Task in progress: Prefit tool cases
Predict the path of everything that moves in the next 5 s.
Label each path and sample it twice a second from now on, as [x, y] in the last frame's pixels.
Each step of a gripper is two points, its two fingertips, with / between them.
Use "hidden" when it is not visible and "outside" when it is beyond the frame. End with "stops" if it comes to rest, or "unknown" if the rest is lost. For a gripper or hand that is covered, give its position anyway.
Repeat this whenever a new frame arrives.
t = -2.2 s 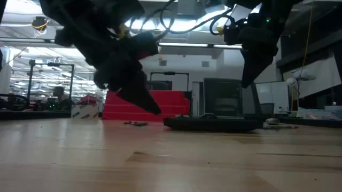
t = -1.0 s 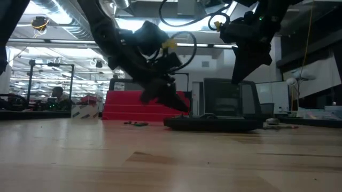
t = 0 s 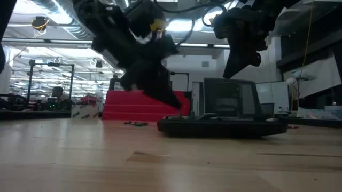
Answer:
black plastic tool case: [222, 126] [222, 126] [226, 127] [232, 127] [235, 126] [239, 126] [240, 126] [245, 125] [239, 121] [235, 125] [235, 125]
left gripper: [179, 109]/[182, 106] [158, 124]/[161, 121] [158, 133]/[163, 131] [178, 134]/[183, 131] [177, 133]/[181, 130] [175, 133]/[179, 130] [174, 133]/[178, 130] [173, 131]/[177, 128] [164, 116]/[167, 113] [171, 102]/[174, 100] [168, 107]/[172, 105]
right gripper: [224, 77]/[228, 78] [215, 74]/[225, 76] [214, 76]/[225, 78] [221, 85]/[225, 87] [217, 96]/[223, 97] [214, 107]/[220, 108] [215, 120]/[224, 121] [211, 118]/[216, 119] [206, 111]/[212, 112] [208, 108]/[213, 109] [226, 92]/[230, 93]

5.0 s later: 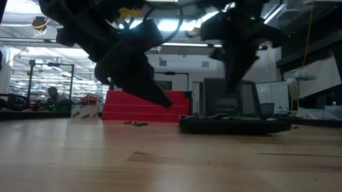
black plastic tool case: [235, 125] [235, 125] [235, 125] [238, 125] [240, 125] [239, 125] [238, 125] [238, 125] [238, 125] [223, 125] [221, 127]
left gripper: [168, 107]/[172, 105] [162, 108]/[166, 106] [167, 118]/[170, 115] [181, 127]/[184, 125] [187, 133]/[191, 130] [187, 133]/[190, 130] [186, 133]/[190, 130] [186, 133]/[190, 130] [186, 133]/[190, 130] [193, 94]/[196, 91] [202, 117]/[206, 114]
right gripper: [226, 92]/[230, 93] [248, 106]/[252, 107] [212, 80]/[215, 81] [205, 83]/[208, 84] [221, 92]/[225, 93] [211, 100]/[217, 101] [206, 100]/[212, 101] [211, 117]/[217, 118] [212, 120]/[219, 121] [214, 120]/[220, 121] [207, 115]/[212, 116]

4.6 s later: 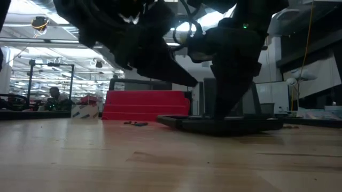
black plastic tool case: [220, 125] [221, 127] [217, 126] [213, 125] [213, 125] [212, 124] [211, 122] [208, 121] [209, 122] [209, 124] [213, 124]
left gripper: [194, 86]/[197, 83] [204, 125]/[208, 122] [204, 122]/[207, 118] [190, 110]/[194, 107] [169, 112]/[172, 109] [175, 109]/[179, 107] [182, 117]/[185, 114] [184, 119]/[188, 116] stops
right gripper: [214, 119]/[220, 121] [206, 114]/[211, 115] [201, 89]/[205, 91] [205, 72]/[209, 74] [193, 90]/[196, 92] [202, 100]/[205, 101] [199, 110]/[204, 111] [206, 115]/[213, 116] [206, 115]/[211, 116] [202, 117]/[207, 118] [203, 120]/[209, 122]

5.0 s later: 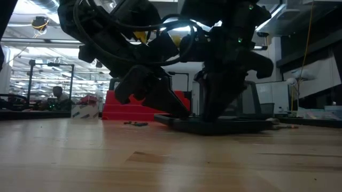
black plastic tool case: [213, 124] [228, 125] [229, 125] [230, 125] [231, 125] [231, 125] [235, 125] [240, 125] stops
left gripper: [186, 118]/[190, 115] [185, 120]/[188, 117] [183, 114]/[186, 111] [181, 109]/[184, 106] [179, 103]/[182, 100] [160, 128]/[163, 125] [177, 122]/[180, 120] [183, 111]/[187, 108] [194, 102]/[198, 99] [198, 111]/[201, 108] [199, 113]/[202, 109]
right gripper: [203, 120]/[209, 122] [198, 100]/[201, 102] [202, 95]/[205, 97] [206, 91]/[209, 93] [210, 86]/[213, 88] [207, 94]/[210, 95] [209, 95]/[212, 97] [216, 99]/[219, 101] [217, 108]/[221, 110] [218, 112]/[222, 114] [220, 119]/[225, 120]

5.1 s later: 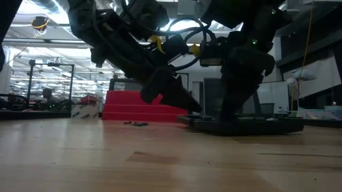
black plastic tool case: [240, 126] [203, 125] [204, 125] [205, 125] [205, 125] [205, 125] [204, 125] [204, 125] [204, 125] [201, 125] [198, 125]
small tool with orange band: hidden [220, 114] [219, 117] [218, 119] [218, 119] [218, 119] [219, 117] [222, 114] [224, 110] [242, 110] [258, 110]
left gripper: [199, 113]/[202, 109] [199, 106]/[202, 103] [180, 96]/[184, 93] [169, 89]/[172, 87] [172, 91]/[175, 88] [185, 103]/[188, 100] [189, 112]/[193, 109] [191, 116]/[194, 114] [193, 121]/[196, 118] [191, 118]/[195, 115] [188, 111]/[191, 108]
right gripper: [220, 121]/[226, 122] [218, 105]/[222, 106] [239, 101]/[243, 102] [245, 94]/[248, 95] [230, 83]/[234, 84] [223, 88]/[227, 90] [218, 100]/[222, 102] [219, 102]/[223, 104] [220, 103]/[223, 105] [237, 103]/[240, 105] [252, 103]/[256, 104]

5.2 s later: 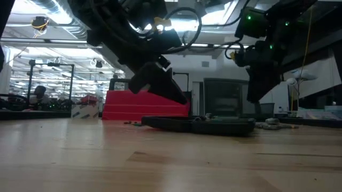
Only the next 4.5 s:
black plastic tool case: [198, 125] [198, 125] [201, 125] [208, 126] [208, 126] [207, 126] [205, 125] [205, 125] [206, 125] [201, 126]
left gripper: [184, 105]/[188, 102] [186, 118]/[190, 116] [188, 122]/[192, 119] [191, 123]/[195, 121] [191, 123]/[195, 121] [191, 123]/[195, 121] [189, 123]/[193, 121] [192, 122]/[195, 120] stops
right gripper: [248, 101]/[254, 103] [229, 76]/[244, 92] [223, 106]/[242, 118] [222, 106]/[240, 119] [229, 99]/[247, 109] [226, 109]/[244, 118] [216, 110]/[234, 119] [208, 83]/[223, 96] [219, 99]/[232, 108] [210, 114]/[227, 116]

